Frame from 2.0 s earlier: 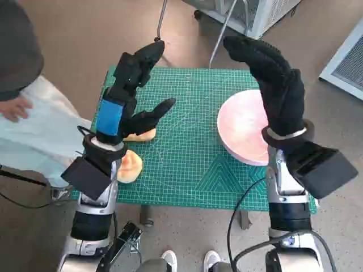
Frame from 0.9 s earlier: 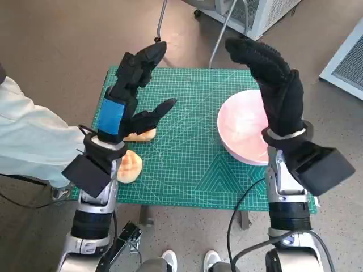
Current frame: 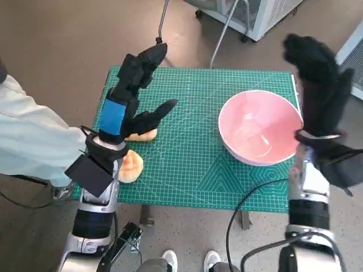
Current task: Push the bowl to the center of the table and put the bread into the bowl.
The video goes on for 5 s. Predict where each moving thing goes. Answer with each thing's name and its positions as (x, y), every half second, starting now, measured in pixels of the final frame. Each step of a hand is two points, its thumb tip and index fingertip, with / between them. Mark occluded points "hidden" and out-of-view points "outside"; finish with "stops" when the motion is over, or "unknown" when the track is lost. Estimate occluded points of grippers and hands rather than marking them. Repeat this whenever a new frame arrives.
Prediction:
pink bowl: (260, 128) (260, 128) (260, 128) (257, 128) (243, 129) (225, 129) (210, 129) (206, 128) stops
left robot hand: (177, 101)/(166, 44) (175, 100)/(164, 43) (173, 100)/(162, 44) (172, 101)/(160, 45) (170, 103)/(159, 47) (167, 106)/(154, 51) (160, 110)/(146, 55) (147, 112)/(129, 57) (125, 110)/(112, 55) (112, 104)/(108, 50) (124, 122)/(134, 76)
right robot hand: (351, 69)/(290, 36) (359, 82)/(325, 55) (356, 92)/(331, 74) (345, 100)/(318, 89) (329, 100)/(301, 91) (307, 94)/(279, 87) (293, 87)/(264, 81) (294, 73)/(266, 67) (300, 48)/(264, 34) (280, 61)/(216, 39) (282, 76)/(214, 44)

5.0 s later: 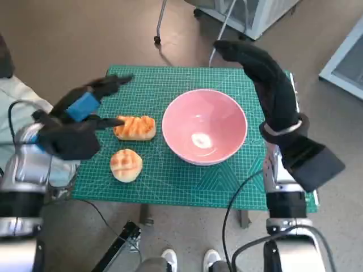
oblong bread roll: (135, 129) (135, 129) (135, 129) (135, 129) (135, 129) (134, 129) (128, 127) (122, 113) (137, 100) (169, 108) (202, 116)
left robot hand: (124, 122)/(134, 76) (119, 135)/(133, 101) (127, 138)/(139, 107) (136, 140)/(148, 108) (141, 141)/(155, 113) (142, 142)/(156, 119) (135, 139)/(147, 121) (130, 127)/(142, 105) (142, 116)/(158, 89) (172, 124)/(193, 99) (202, 132)/(228, 109)
right robot hand: (282, 76)/(214, 44) (281, 75)/(214, 46) (283, 76)/(216, 46) (283, 79)/(217, 48) (282, 83)/(216, 53) (283, 86)/(218, 55) (283, 88)/(218, 58) (282, 89)/(218, 59) (286, 89)/(221, 58) (291, 89)/(224, 58) (295, 88)/(227, 58)
human hand: outside outside outside outside outside (7, 97)/(5, 109) (12, 92)/(2, 99) outside outside outside outside

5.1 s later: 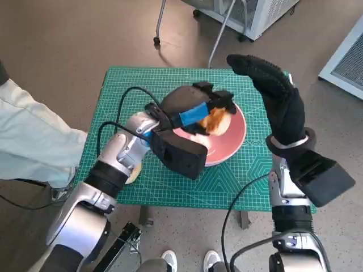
oblong bread roll: (208, 118) (207, 128) (205, 135) stops
round bread bun: (126, 166) (126, 166) (126, 166) (126, 166) (126, 166) (126, 166) (126, 166) (125, 164) (117, 158) (122, 131) (141, 125)
left robot hand: (208, 134)/(235, 111) (199, 135)/(231, 103) (186, 137)/(220, 93) (151, 143)/(181, 88) (117, 161)/(144, 107) (119, 175)/(148, 128) (123, 182)/(155, 142) (122, 180)/(152, 152) (116, 174)/(139, 154) (125, 147)/(145, 125) (143, 141)/(166, 118)

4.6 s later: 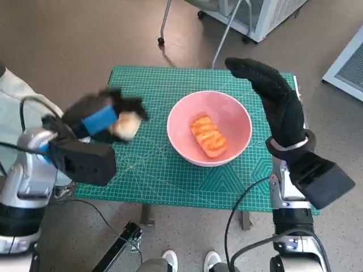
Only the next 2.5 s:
round bread bun: (124, 124) (146, 125) (168, 126) (186, 130) (185, 136) (185, 137)
left robot hand: (127, 141)/(147, 118) (146, 141)/(171, 117) (166, 142)/(195, 117) (182, 140)/(215, 114) (188, 122)/(213, 84) (188, 107)/(194, 56)

